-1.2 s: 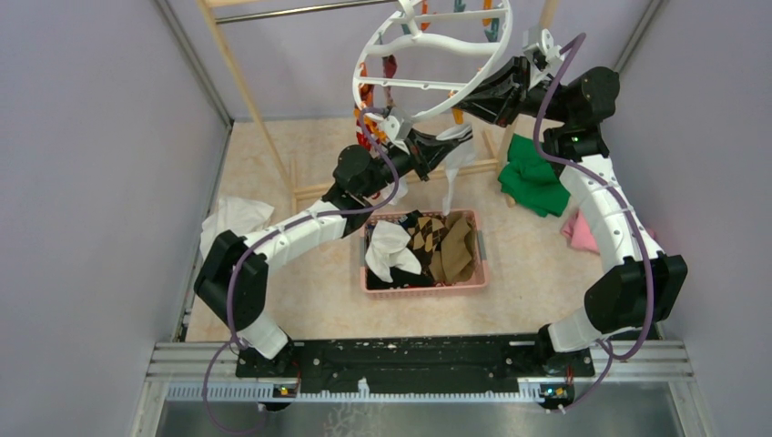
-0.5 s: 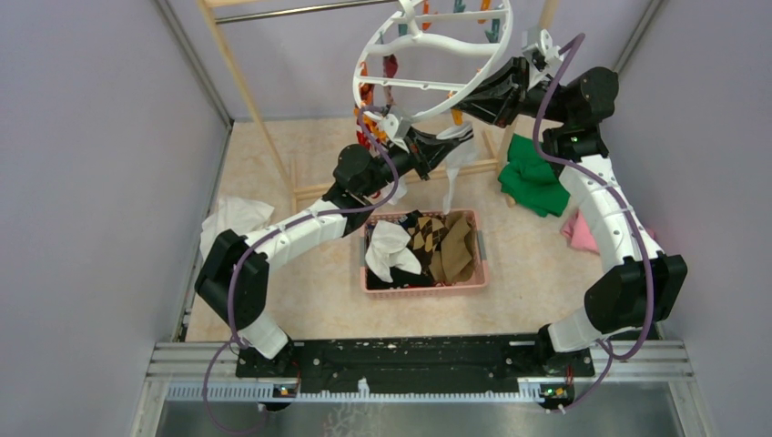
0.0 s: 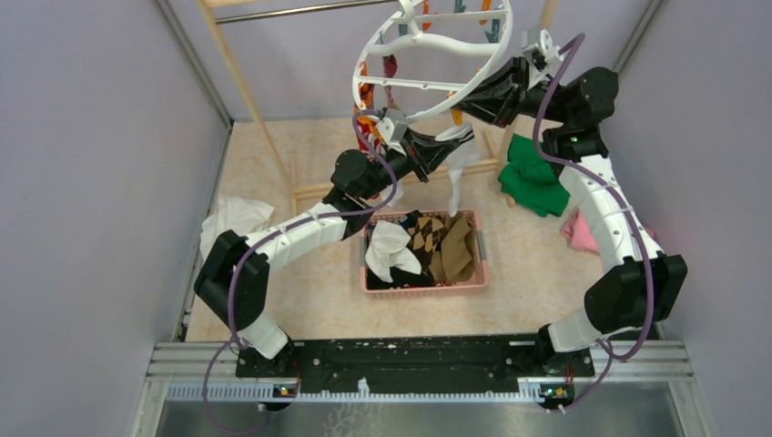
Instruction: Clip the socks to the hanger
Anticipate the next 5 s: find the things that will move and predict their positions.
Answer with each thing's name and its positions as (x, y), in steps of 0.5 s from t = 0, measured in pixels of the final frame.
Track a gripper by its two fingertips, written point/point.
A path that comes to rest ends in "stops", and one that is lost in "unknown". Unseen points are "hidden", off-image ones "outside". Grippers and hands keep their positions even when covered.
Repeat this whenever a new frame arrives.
white sock with black stripes: (458, 158) (455, 155) (451, 152) (452, 152) (452, 152) (452, 150) (448, 154) (429, 157) (422, 163) (414, 161) (397, 165)
round white clip hanger: (433, 56) (434, 56) (434, 57) (434, 57) (434, 57) (430, 54) (427, 54) (420, 58) stops
robot's left gripper: (457, 140)/(457, 140) (455, 139)/(455, 139) (452, 132)/(452, 132) (452, 135)/(452, 135) (451, 132)/(451, 132) (451, 130)/(451, 130) (444, 127)/(453, 136) (417, 140)/(434, 161) (394, 155)/(416, 182) (368, 209)/(389, 233) (362, 248)/(380, 263)
robot's right gripper: (449, 102)/(449, 98) (449, 102)/(449, 98) (449, 104)/(449, 100) (449, 104)/(449, 101) (449, 104)/(449, 101) (448, 112)/(449, 95) (448, 122)/(451, 93) (460, 140)/(464, 108) (465, 176)/(472, 145) (472, 216)/(487, 186) (472, 238)/(488, 210)

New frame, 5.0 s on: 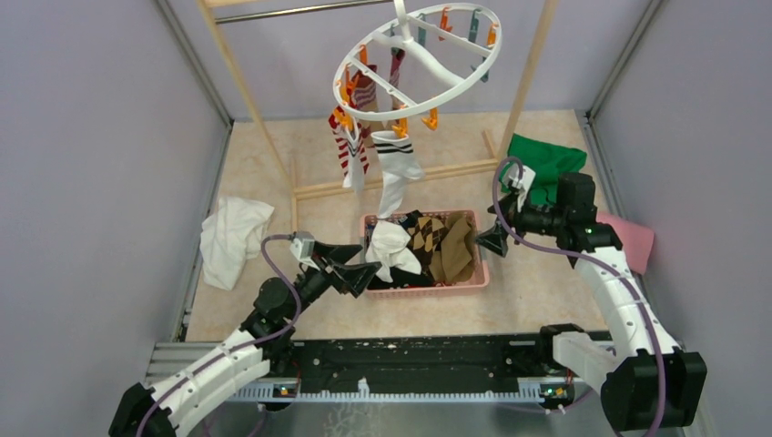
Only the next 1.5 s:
red and white striped sock: (353, 122) (356, 116) (355, 110) (355, 105)
maroon and tan striped sock: (393, 94) (401, 94) (409, 95) (415, 97)
robot's left gripper: (362, 247)/(380, 262) (367, 249)/(386, 263) (349, 217)/(374, 230) (333, 214)/(358, 233)
robot's right gripper: (473, 238)/(488, 210) (475, 230)/(495, 206) (492, 190)/(525, 178) (496, 159)/(530, 141)

